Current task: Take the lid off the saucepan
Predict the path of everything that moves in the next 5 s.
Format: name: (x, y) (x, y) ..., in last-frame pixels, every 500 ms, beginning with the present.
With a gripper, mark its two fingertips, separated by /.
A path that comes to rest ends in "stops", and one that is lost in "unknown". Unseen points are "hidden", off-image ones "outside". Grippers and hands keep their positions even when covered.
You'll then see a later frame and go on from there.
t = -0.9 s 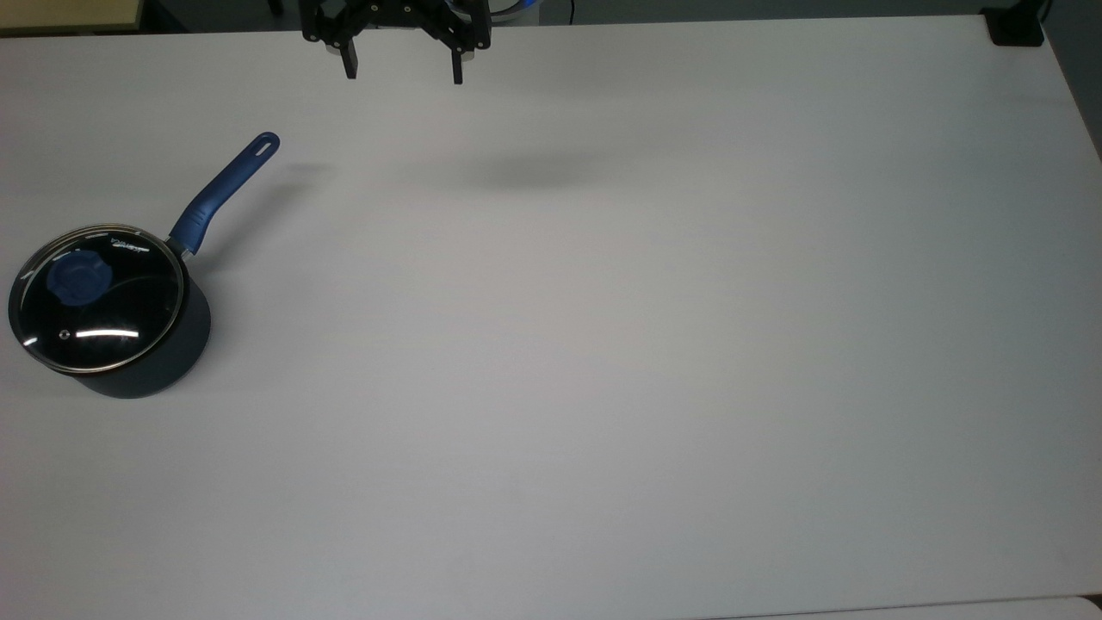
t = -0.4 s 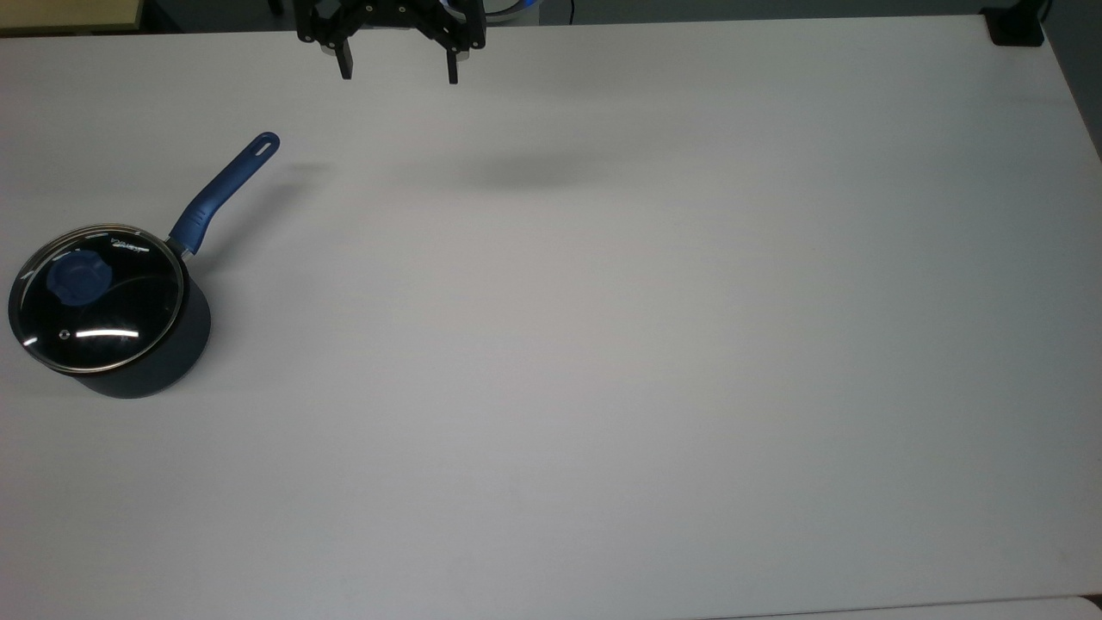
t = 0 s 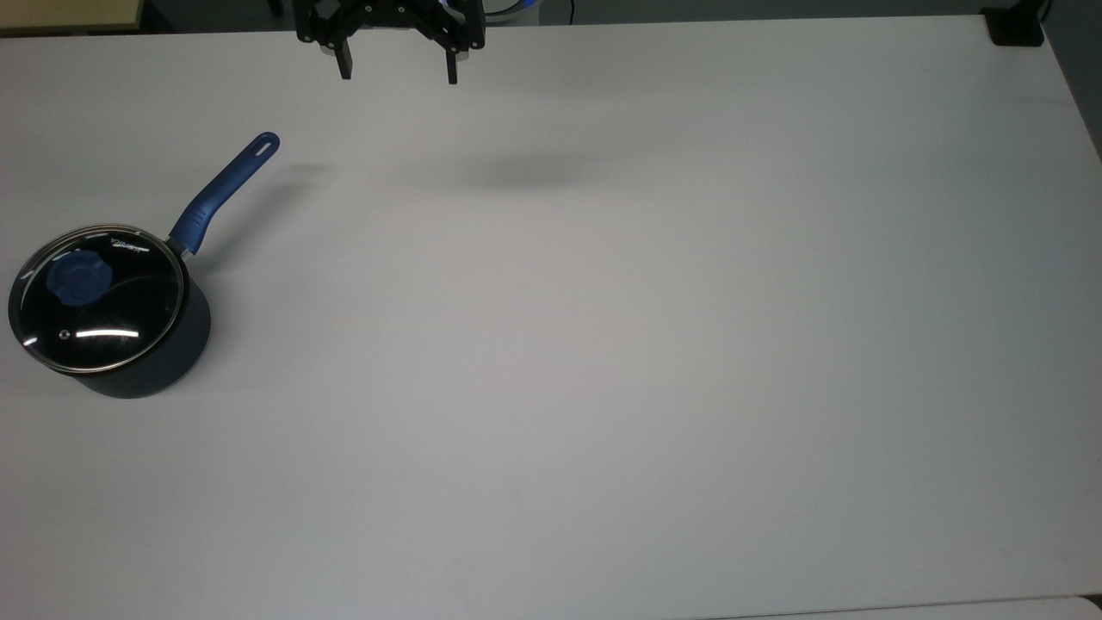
glass lid with blue knob: (96, 298) (96, 298) (96, 298) (96, 298) (96, 298) (96, 298) (98, 302) (85, 305) (145, 283) (397, 190) (455, 211)
gripper: (350, 72)/(447, 75) (350, 72)/(447, 76) (297, 88)/(394, 98) (97, 159)/(178, 196) (30, 205)/(86, 254) (50, 242)/(85, 296) (77, 268)/(110, 322) (79, 283)/(100, 318) (134, 259)/(165, 290) (385, 162)/(437, 171) (440, 194)/(486, 195)

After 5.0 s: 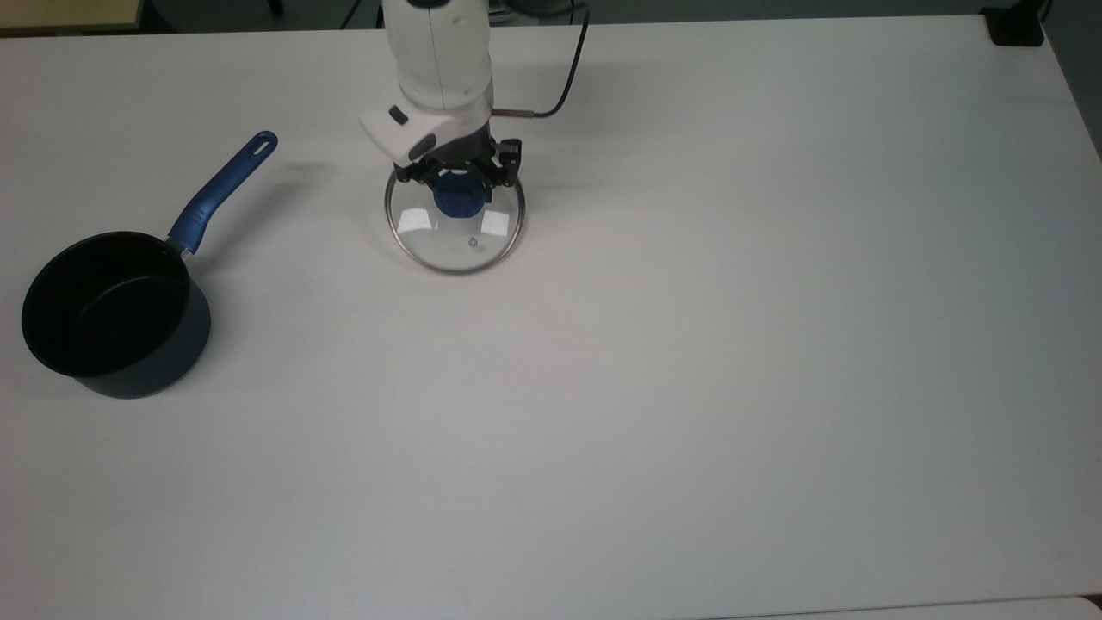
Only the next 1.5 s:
gripper: (440, 192)/(485, 194) (416, 190)/(484, 194) (360, 124)/(449, 139) (324, 51)/(422, 64)

